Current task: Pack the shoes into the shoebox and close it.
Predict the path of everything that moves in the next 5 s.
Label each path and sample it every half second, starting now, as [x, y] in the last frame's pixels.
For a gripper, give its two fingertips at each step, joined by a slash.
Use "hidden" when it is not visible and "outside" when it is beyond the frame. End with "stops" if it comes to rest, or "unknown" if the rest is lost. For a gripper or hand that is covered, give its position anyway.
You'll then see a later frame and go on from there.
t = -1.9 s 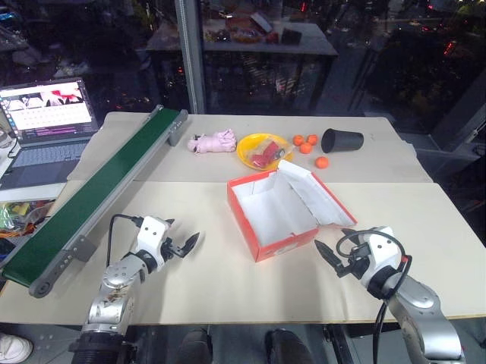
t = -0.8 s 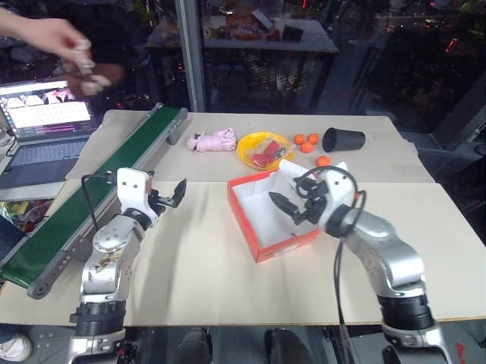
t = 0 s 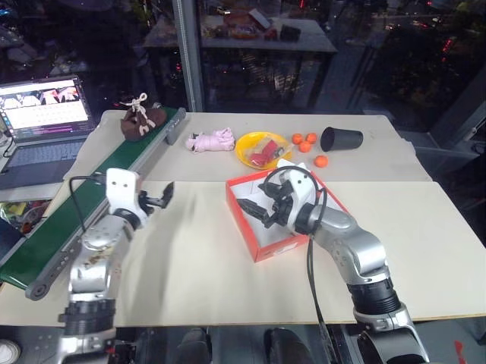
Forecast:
brown shoe with white laces: [143, 122] [125, 139] [104, 160] [91, 176] [132, 160] [208, 122] [267, 108] [288, 104] [295, 129] [299, 192] [297, 208]
left gripper: [139, 177]/[173, 181] [73, 177]/[105, 183] [54, 187]/[87, 192] [65, 191]/[93, 195] [111, 170]/[135, 175] [181, 139]/[201, 143] [234, 128]/[253, 134] [245, 122]/[267, 132] [207, 150]/[231, 161] [206, 172]/[230, 184] [203, 175]/[227, 187]
right gripper: [237, 199]/[258, 185] [219, 203]/[238, 184] [221, 204]/[239, 184] [225, 203]/[245, 182] [232, 196]/[253, 176] [267, 118]/[278, 110] [291, 86]/[303, 87] [300, 89]/[310, 87] [301, 117]/[311, 110] [298, 178]/[308, 171] [285, 188]/[297, 176]

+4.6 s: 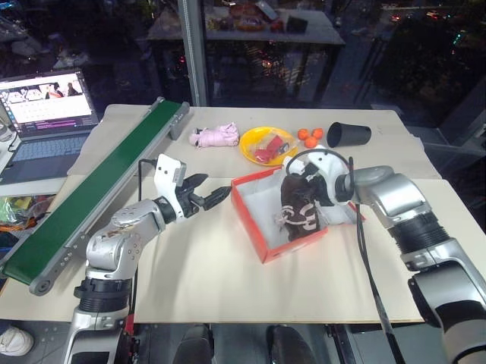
brown shoe with white laces: [299, 206] [296, 209] [293, 212] stops
brown shoe with white laces: hidden hidden hidden hidden hidden [109, 65] [124, 94] [138, 123] [125, 145] [102, 168] [89, 180]
left gripper: [208, 175]/[232, 187] [202, 175]/[226, 187] [195, 175]/[220, 187] [175, 178]/[201, 188] [155, 182]/[184, 189] [139, 184]/[170, 190] [115, 172]/[147, 178] [91, 159]/[123, 165] [78, 154]/[107, 160] [82, 168]/[111, 174] [82, 186]/[99, 191]
right gripper: [298, 191]/[307, 184] [282, 187]/[295, 174] [266, 183]/[283, 164] [257, 190]/[277, 169] [252, 200]/[274, 181] [247, 209]/[270, 191] [233, 202]/[255, 184] [220, 196]/[241, 177] [216, 201]/[235, 179] [221, 202]/[240, 180] [225, 202]/[245, 180]

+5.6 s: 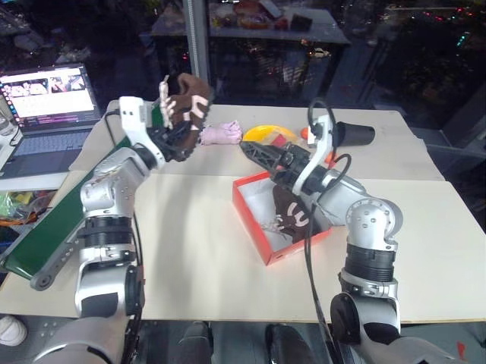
brown shoe with white laces: [188, 118] [260, 133] [266, 144] [300, 141] [277, 208] [267, 226] [266, 228] [266, 225] [263, 222] stops
red shoebox with hinged lid: [287, 212] [287, 212] [287, 212] [287, 212] [286, 214] [281, 219] [282, 221] [287, 218] [288, 216] [286, 211] [290, 201]
left gripper: [172, 124]/[190, 124] [243, 143]/[260, 143] [251, 146]/[268, 149] [179, 135]/[204, 138] [179, 160]/[203, 168] [182, 166]/[206, 175] [185, 171]/[210, 180] [203, 180]/[223, 195] [226, 188]/[238, 212] [233, 187]/[241, 214] [227, 184]/[236, 210]
right gripper: [240, 143]/[253, 143] [270, 117]/[280, 113] [273, 123]/[284, 121] [307, 119]/[317, 115] [274, 187]/[283, 182] [260, 212]/[270, 205] [251, 219]/[265, 212] [270, 207]/[290, 197] [324, 213]/[349, 209] [347, 242]/[372, 243] [337, 229]/[352, 227]

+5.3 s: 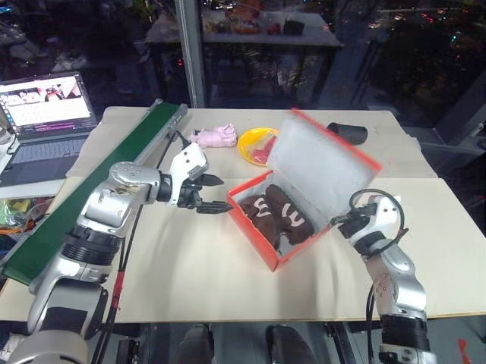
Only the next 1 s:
red shoebox with hinged lid: [292, 196] [277, 214] [275, 218]
left gripper: [224, 182]/[233, 207] [221, 183]/[231, 208] [213, 192]/[227, 214]
right gripper: [330, 221]/[340, 217] [283, 206]/[293, 202] [267, 216]/[276, 211]

